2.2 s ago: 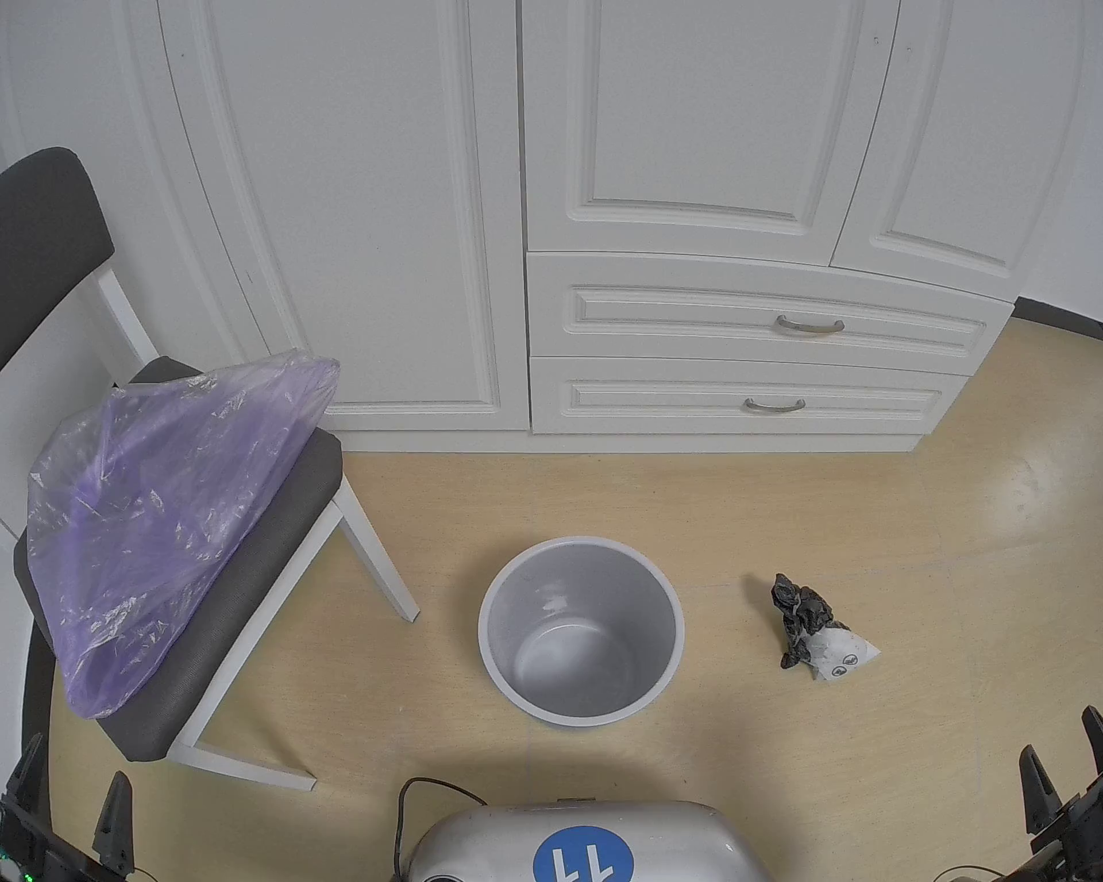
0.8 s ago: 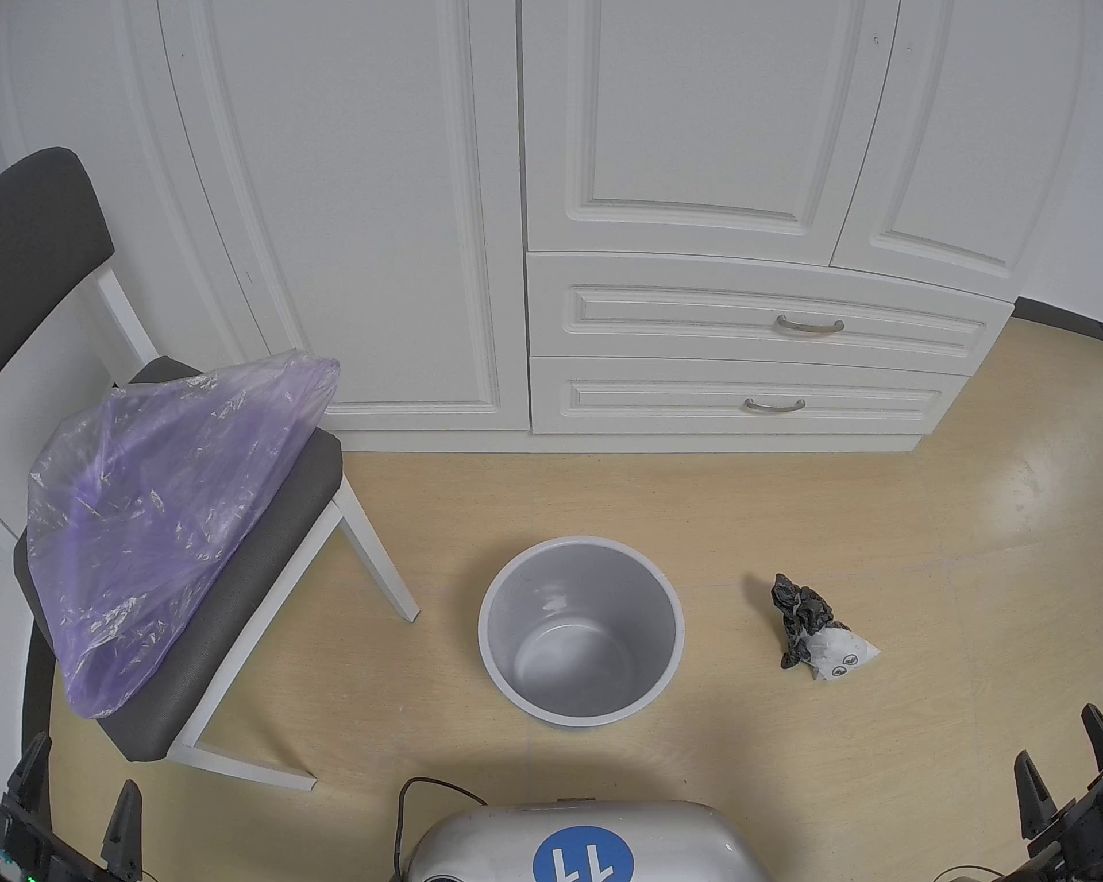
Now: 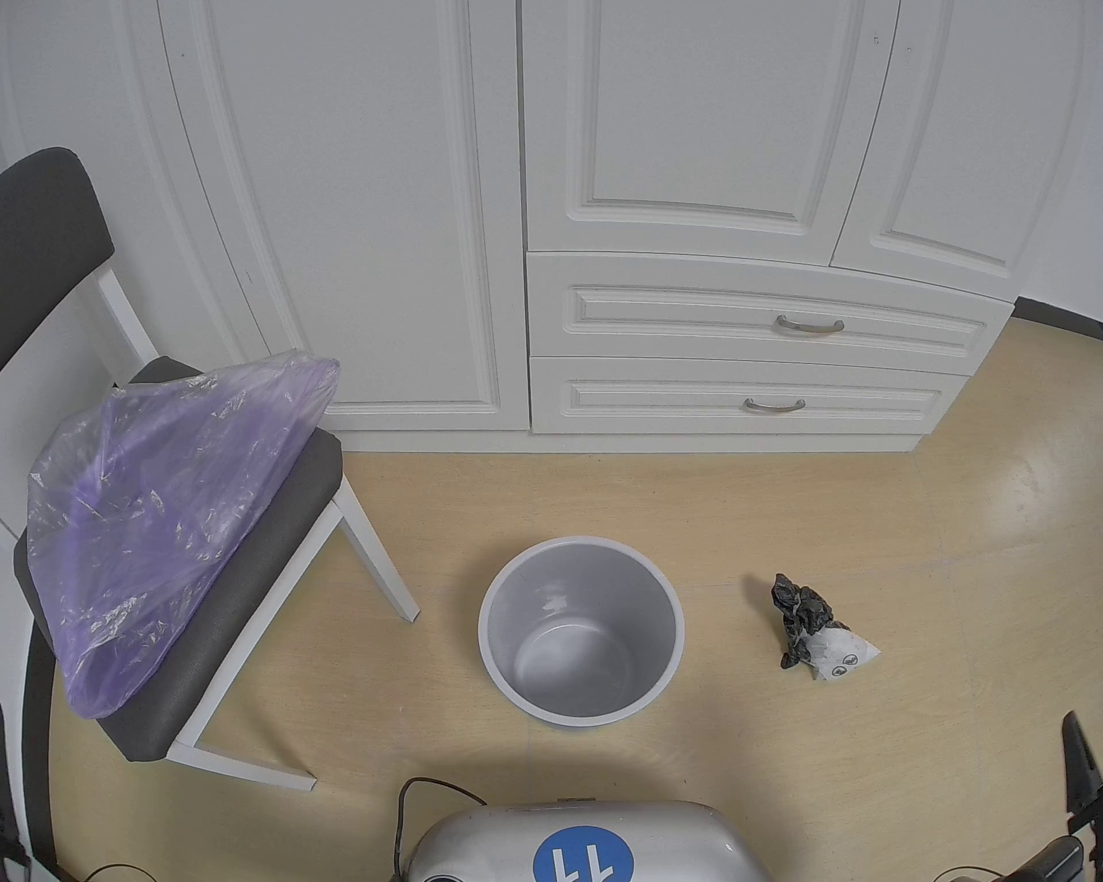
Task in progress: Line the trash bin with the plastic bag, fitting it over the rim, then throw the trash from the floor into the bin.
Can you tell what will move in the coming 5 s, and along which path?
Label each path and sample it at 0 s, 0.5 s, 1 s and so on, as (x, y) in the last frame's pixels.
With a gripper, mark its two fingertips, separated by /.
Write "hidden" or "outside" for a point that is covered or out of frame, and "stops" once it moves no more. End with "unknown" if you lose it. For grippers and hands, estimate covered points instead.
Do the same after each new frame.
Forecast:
purple plastic bag: (162, 513) (162, 513) (162, 513) (162, 513) (162, 513) (162, 513) (163, 512) (168, 506) (198, 484) (250, 477) (329, 448)
robot's left gripper: outside outside/(6, 621) outside/(56, 614) (17, 568)/(100, 633) (43, 569)/(120, 643) (56, 563)/(128, 635) (58, 543)/(132, 612) (90, 570)/(94, 573) (135, 480)/(140, 483) (174, 438)/(180, 439) (215, 276)/(219, 273)
robot's right gripper: (1067, 717)/outside outside (1068, 479)/outside (980, 486)/(1043, 484) (952, 510)/(1018, 504) (951, 508)/(1018, 503) (953, 504)/(1019, 500) (953, 505)/(1019, 500) (958, 496)/(1024, 491) (953, 512)/(1020, 501) (824, 597)/(902, 548)

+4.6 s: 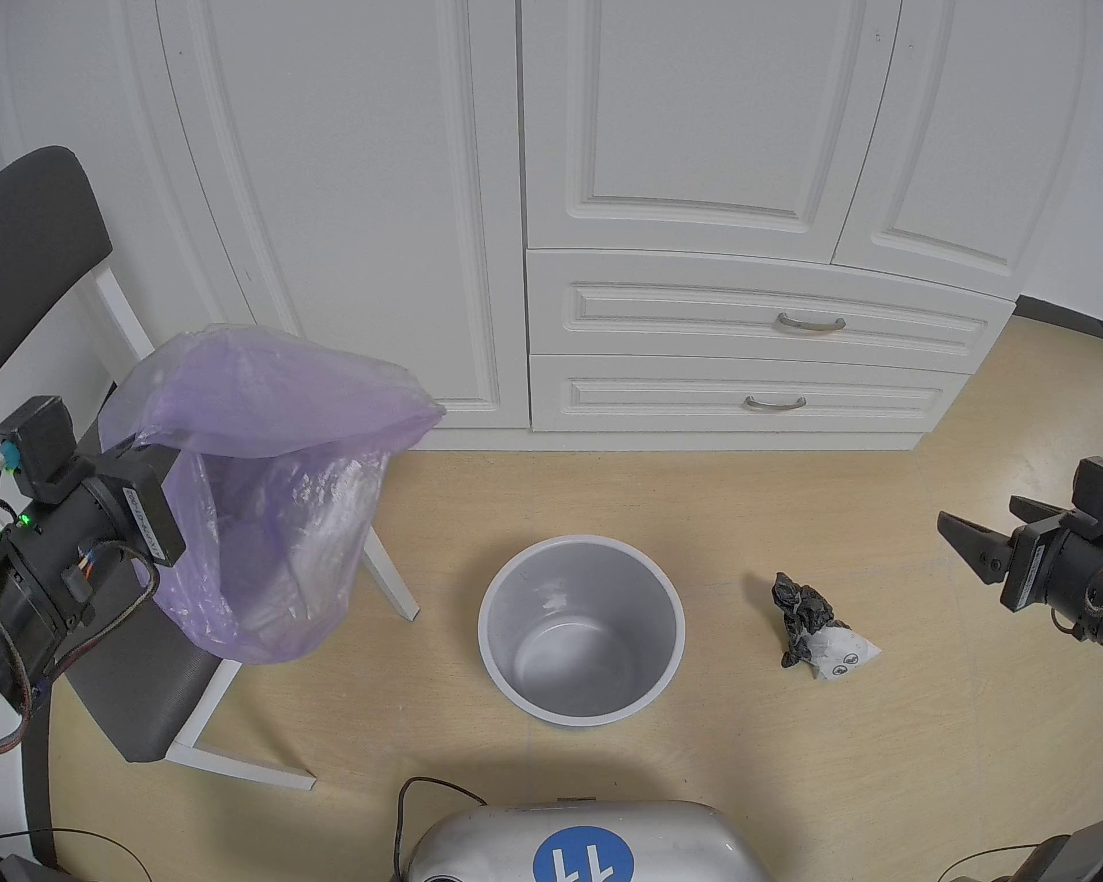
purple plastic bag: (262, 479) (346, 440) (409, 420) (416, 430) (392, 441) (373, 445) (354, 449) (351, 450) (398, 462) (456, 476) (514, 491)
robot's left gripper: (181, 424)/(187, 424) (221, 234)/(225, 229) (218, 169)/(221, 162) (204, 173)/(205, 166) (206, 181)/(208, 175) (202, 174)/(204, 166) (204, 169)/(205, 162) (203, 170)/(205, 163) (213, 178)/(215, 171) (221, 184)/(223, 177) (302, 360)/(308, 359)
robot's right gripper: (943, 518)/(1011, 503) (788, 612)/(869, 556) (656, 614)/(759, 580) (683, 531)/(777, 532) (649, 491)/(715, 508) (619, 566)/(686, 572) (574, 629)/(647, 621) (571, 567)/(641, 585) (565, 550)/(632, 574) (604, 563)/(607, 564) (707, 492)/(710, 492)

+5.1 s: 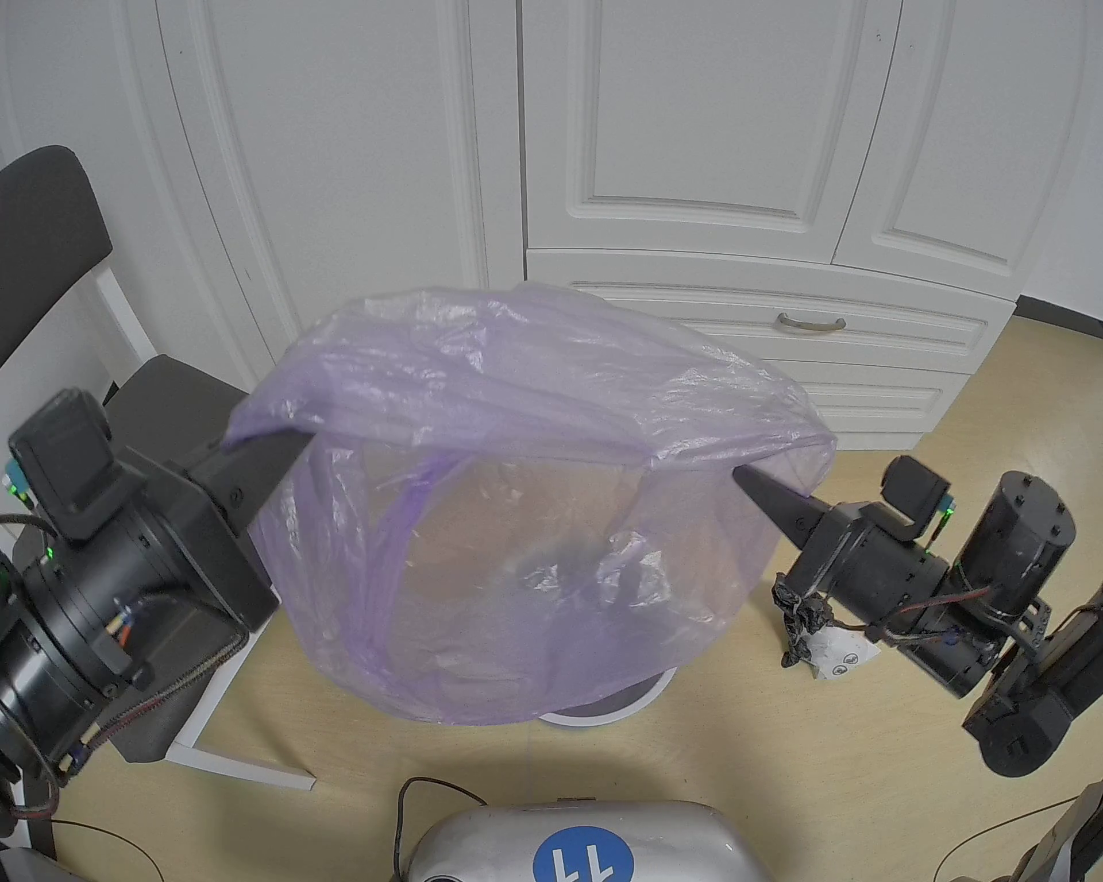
purple plastic bag: (526, 494) (568, 544) (611, 594) (644, 634) (642, 632) (646, 617) (649, 608) (638, 637) (627, 667) (617, 657) (606, 648)
robot's left gripper: (314, 408)/(320, 409) (340, 525)/(347, 528) (366, 591)/(372, 595) (345, 585)/(351, 589) (341, 576)/(346, 580) (431, 545)/(436, 550) (538, 612)/(544, 616) (557, 598)/(562, 601) (515, 577)/(520, 578) (476, 594)/(480, 593) (458, 550)/(463, 548)
robot's right gripper: (739, 473)/(742, 473) (817, 545)/(821, 544) (935, 650)/(939, 645) (962, 661)/(966, 656) (958, 666)/(961, 661) (904, 589)/(907, 584) (808, 558)/(812, 553) (778, 622)/(781, 618) (774, 680)/(777, 677) (789, 649)/(792, 648) (793, 626)/(796, 625)

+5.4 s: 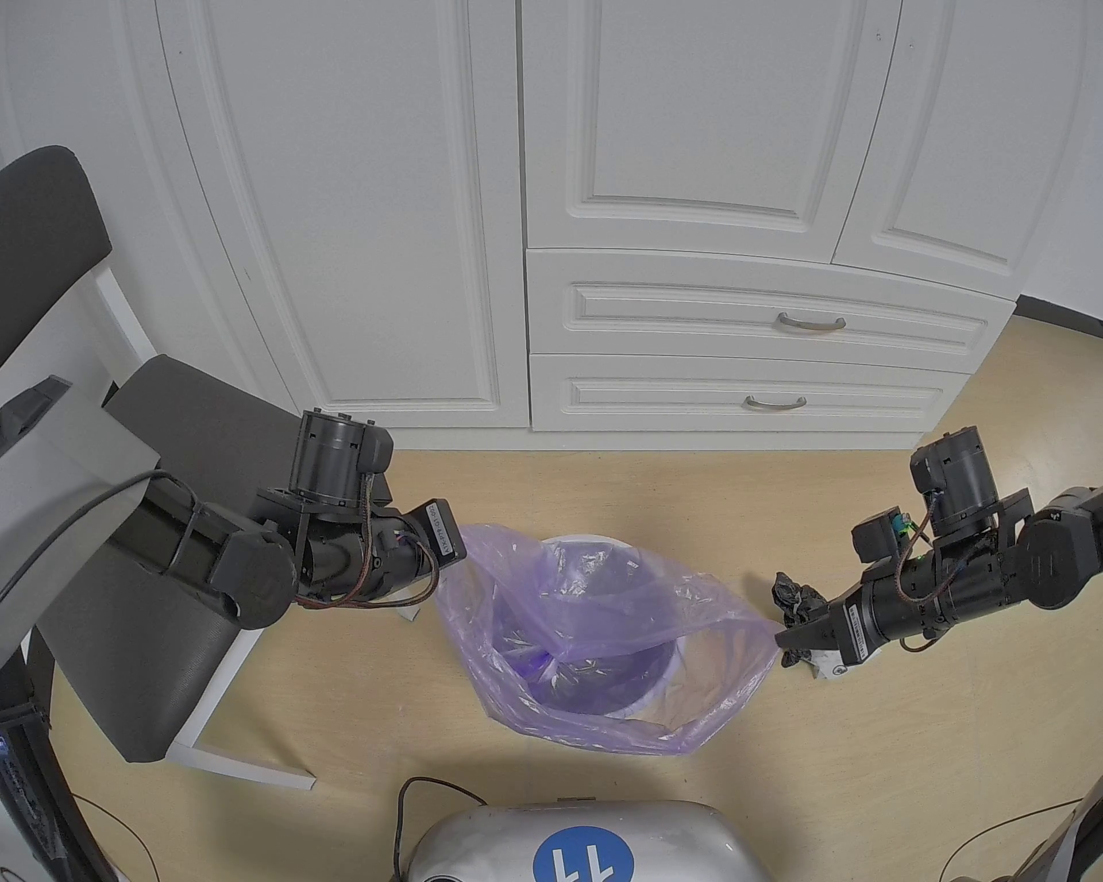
purple plastic bag: (598, 641) (595, 637) (592, 622) (591, 612) (603, 633) (616, 650) (601, 617) (586, 586) (584, 611) (589, 638) (600, 665)
robot's left gripper: (457, 550)/(461, 548) (453, 544)/(458, 542) (449, 533)/(453, 531) (434, 510)/(437, 508) (421, 553)/(426, 552) (390, 588)/(395, 587) (418, 566)/(423, 564) (419, 491)/(422, 488) (470, 525)/(474, 522) (493, 578)/(498, 576) (442, 629)/(446, 630)
robot's right gripper: (781, 639)/(811, 617) (736, 642)/(800, 605) (730, 626)/(734, 625) (746, 569)/(749, 569) (778, 633)/(782, 632) (821, 646)/(824, 644) (784, 632)/(787, 630) (741, 528)/(744, 529) (712, 569)/(715, 570) (721, 602)/(725, 602) (772, 632)/(775, 630)

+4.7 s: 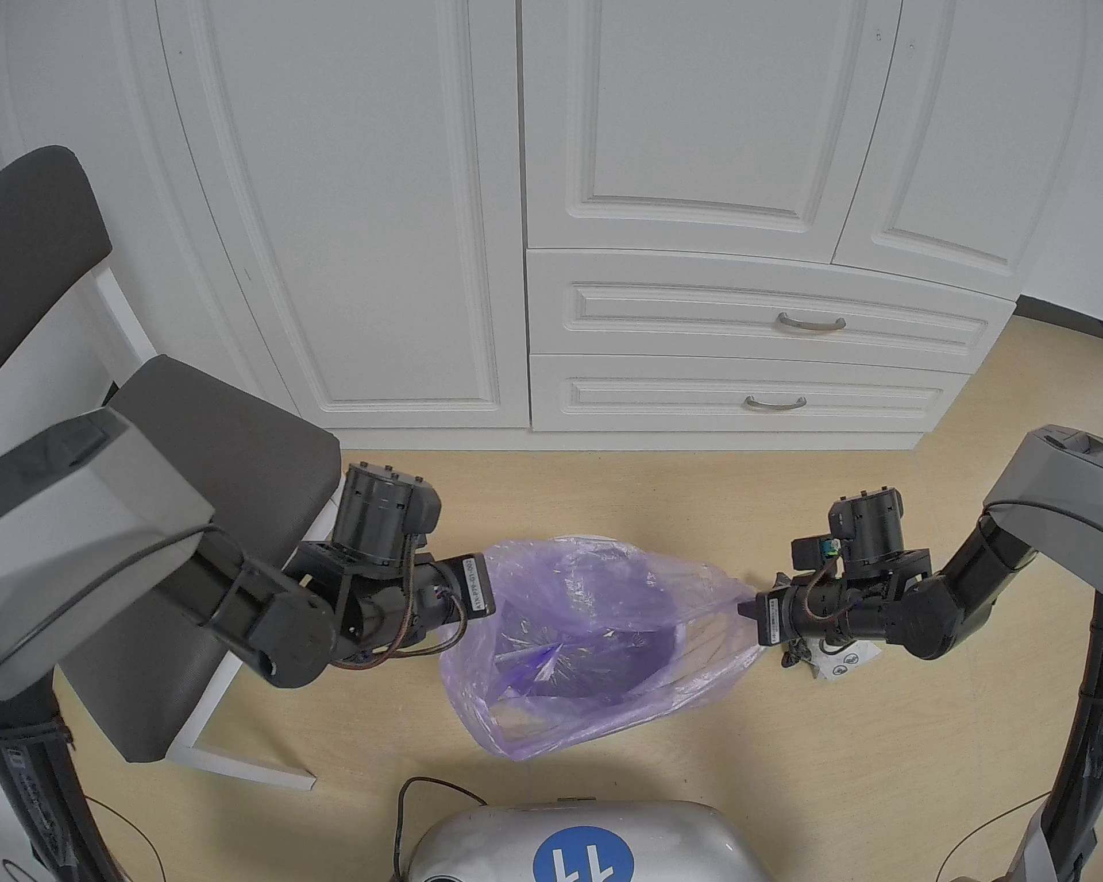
purple plastic bag: (589, 641) (601, 672) (602, 681) (596, 676) (589, 668) (584, 668) (582, 668) (582, 667) (583, 664) (585, 660) (590, 646)
robot's left gripper: (473, 586)/(477, 585) (424, 649)/(428, 650) (436, 660)/(440, 661) (436, 621)/(441, 622) (448, 596)/(453, 597) (452, 593)/(457, 594) (453, 593)/(458, 594) (453, 592)/(458, 593) (451, 595)/(457, 596) (431, 616)/(436, 617) (402, 612)/(492, 638)
robot's right gripper: (743, 608)/(746, 608) (781, 644)/(784, 642) (769, 662)/(772, 660) (757, 688)/(810, 632) (693, 686)/(757, 619) (584, 683)/(666, 629) (567, 707)/(650, 656) (604, 672)/(621, 663) (640, 618)/(644, 616) (657, 576)/(661, 575) (643, 522)/(647, 523)

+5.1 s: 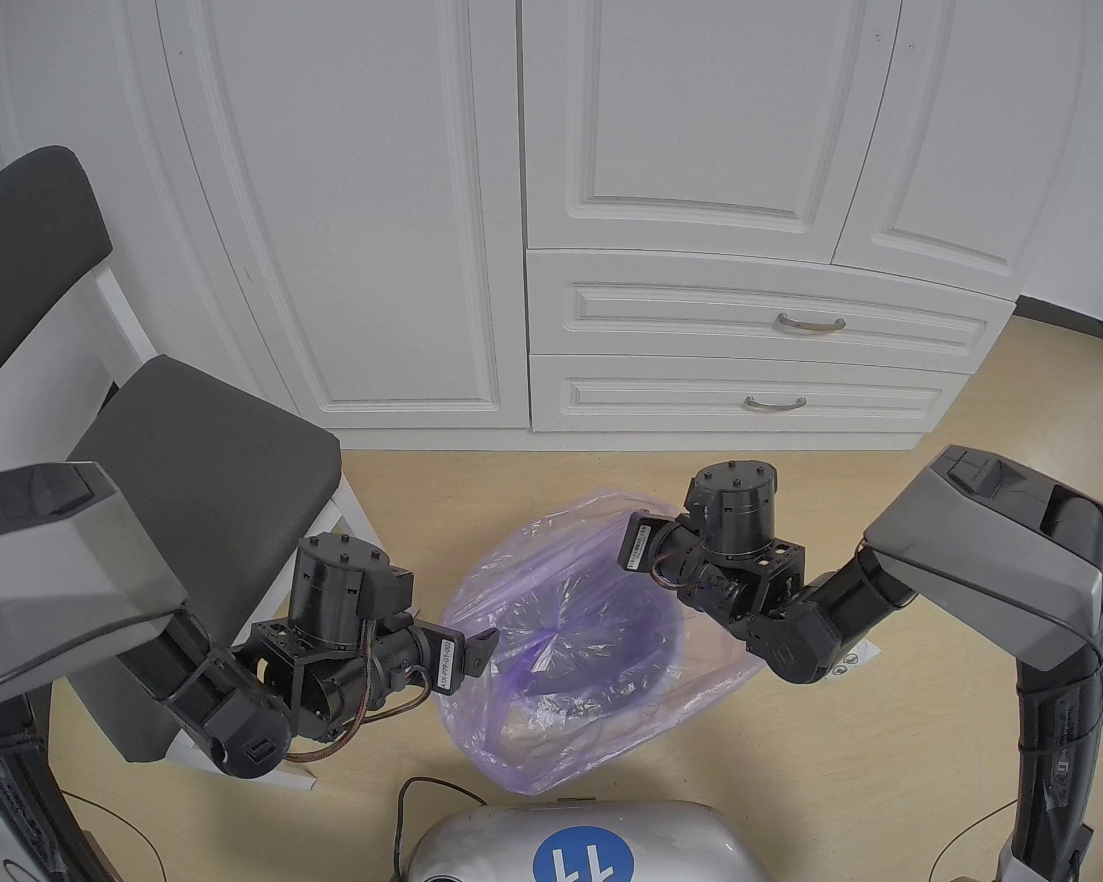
purple plastic bag: (591, 643) (598, 656) (600, 672) (596, 672) (595, 663) (593, 655) (591, 646) (589, 625) (598, 637) (596, 631) (593, 625)
robot's left gripper: (401, 609)/(492, 636) (400, 606)/(491, 630) (411, 606)/(497, 619) (423, 619)/(505, 625) (409, 594)/(495, 600) (416, 579)/(502, 580) (418, 581)/(503, 582) (423, 576)/(507, 573) (426, 570)/(510, 564) (424, 574)/(509, 571) (407, 583)/(490, 586)
robot's right gripper: (637, 517)/(641, 517) (654, 557)/(659, 557) (681, 605)/(685, 604) (654, 614)/(658, 613) (651, 532)/(655, 534) (634, 523)/(638, 525) (624, 538)/(627, 540) (622, 492)/(630, 498) (613, 470)/(679, 506) (664, 578)/(741, 558) (715, 640)/(782, 600)

